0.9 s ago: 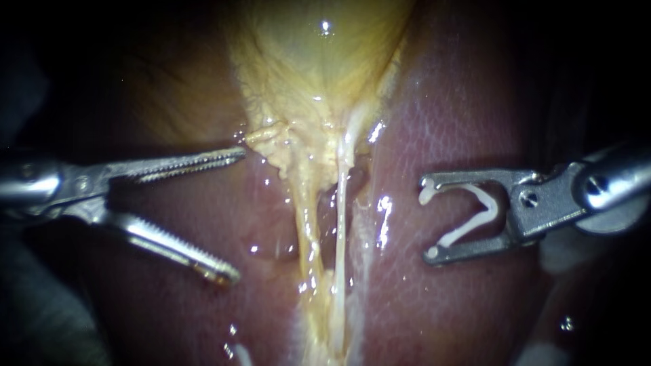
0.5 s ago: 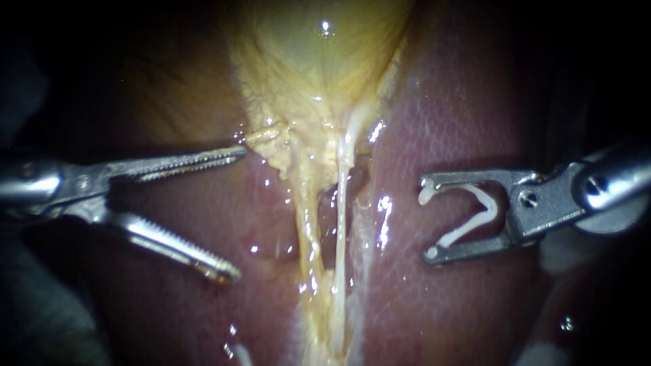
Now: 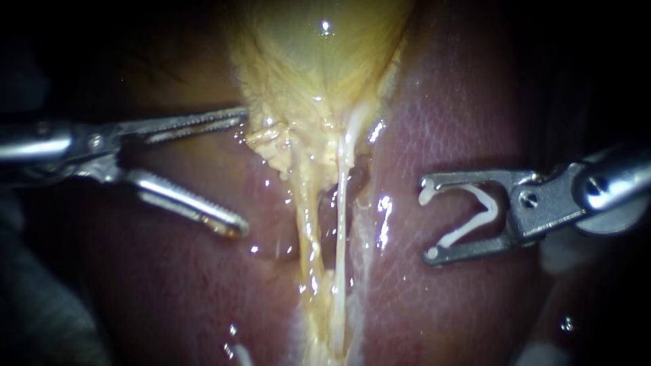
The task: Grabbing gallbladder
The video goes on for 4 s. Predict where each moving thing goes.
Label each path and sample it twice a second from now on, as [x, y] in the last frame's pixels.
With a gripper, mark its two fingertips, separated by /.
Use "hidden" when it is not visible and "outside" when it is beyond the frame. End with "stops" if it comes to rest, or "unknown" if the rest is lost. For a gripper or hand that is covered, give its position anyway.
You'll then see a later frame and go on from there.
left gripper: [250, 113]/[246, 233] [277, 104]/[274, 200] [291, 114]/[289, 183] [293, 113]/[293, 172] [296, 113]/[297, 160] [294, 116]/[300, 148] [295, 122]/[297, 137] [288, 117]/[288, 129] [262, 102]/[261, 114]

